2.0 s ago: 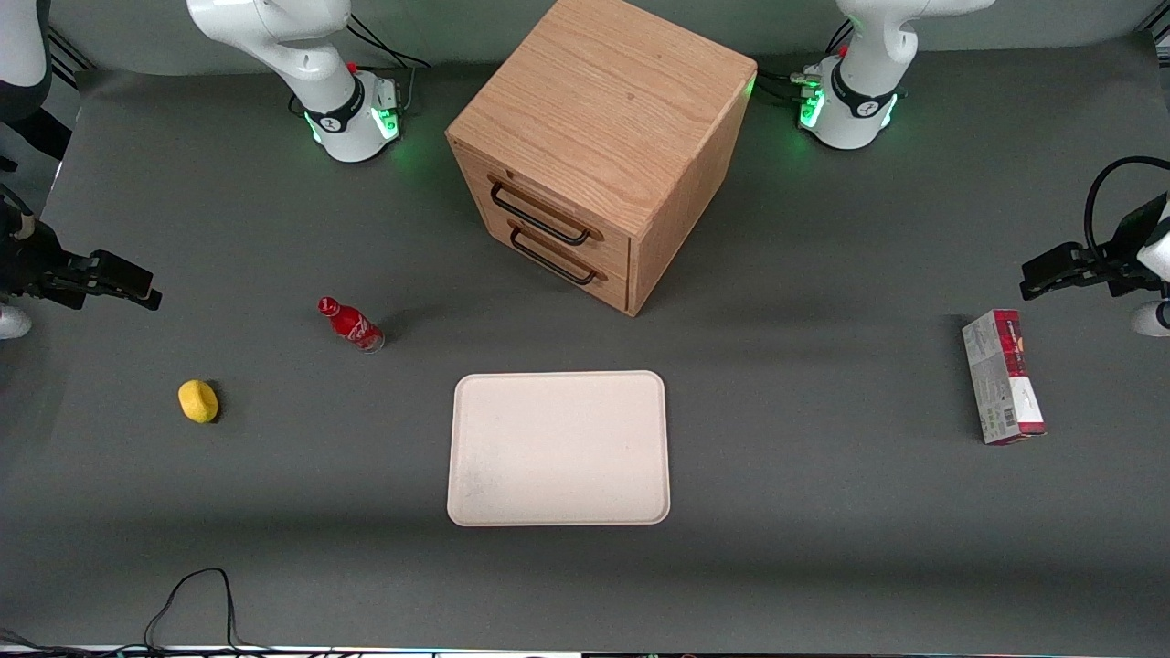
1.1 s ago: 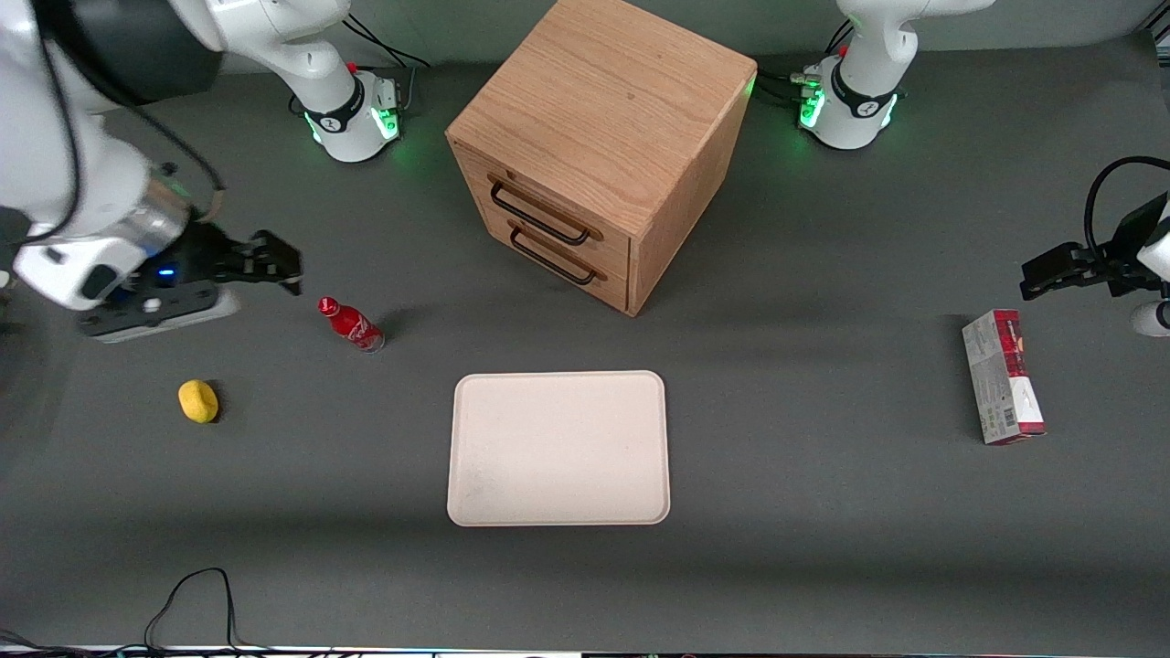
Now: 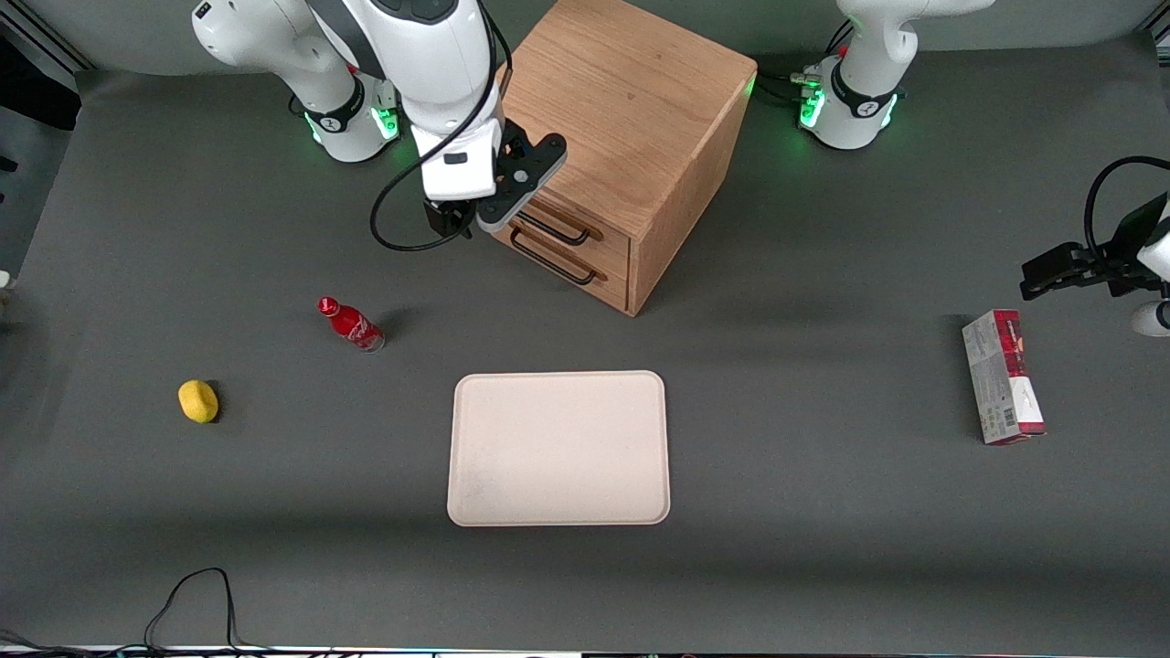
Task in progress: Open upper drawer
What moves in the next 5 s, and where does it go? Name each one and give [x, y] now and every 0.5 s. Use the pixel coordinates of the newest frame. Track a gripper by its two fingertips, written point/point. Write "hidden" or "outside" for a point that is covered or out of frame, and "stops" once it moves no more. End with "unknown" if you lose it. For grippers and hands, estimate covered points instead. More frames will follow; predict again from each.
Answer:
wooden upper drawer with black handle: [587, 157] [587, 157] [587, 157] [587, 157] [587, 157] [587, 157] [587, 157] [585, 159] [577, 171] [565, 186] [553, 202]
gripper: [465, 232]/[510, 186] [474, 235]/[506, 181] [486, 228]/[517, 171] [496, 253]/[526, 201] [505, 259]/[534, 209] [505, 267]/[533, 219] [505, 270]/[533, 221] [502, 280]/[531, 233] [496, 286]/[525, 239] [479, 305]/[511, 259] [461, 325]/[495, 280]

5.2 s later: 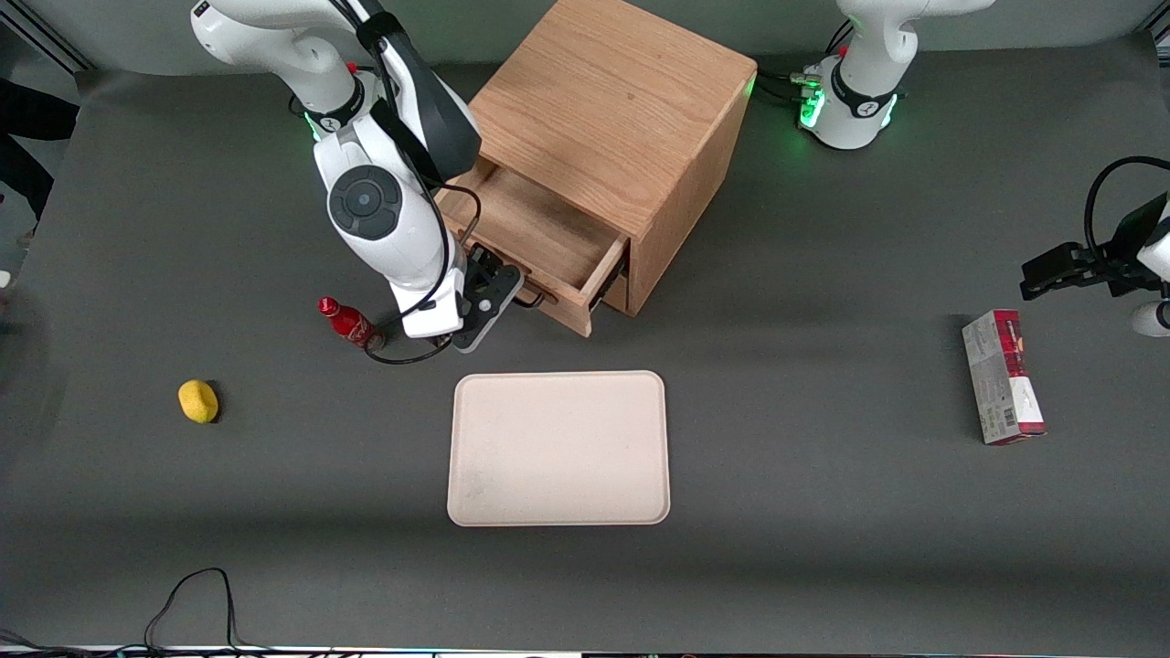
wooden upper drawer with black handle: [548, 208] [538, 223] [532, 230] [526, 237] [519, 246] [508, 260] [502, 268] stops
gripper: [455, 332]/[490, 287] [441, 349]/[475, 302] [439, 357]/[473, 309] [439, 366]/[472, 317] [426, 380]/[460, 331] [416, 389]/[451, 341] [401, 399]/[438, 351] [396, 401]/[434, 352] [280, 390]/[336, 338] [165, 342]/[241, 314] [104, 325]/[180, 308]

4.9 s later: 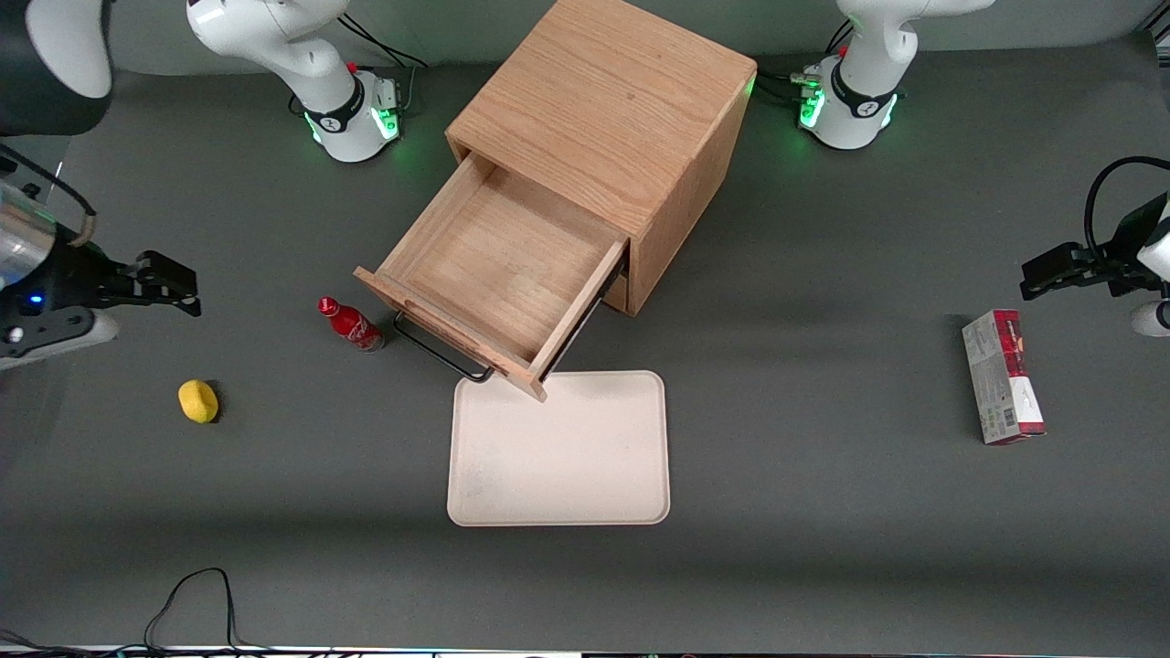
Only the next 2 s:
gripper: [118, 331]/[196, 310] [82, 312]/[155, 299] [91, 310]/[163, 301] stops

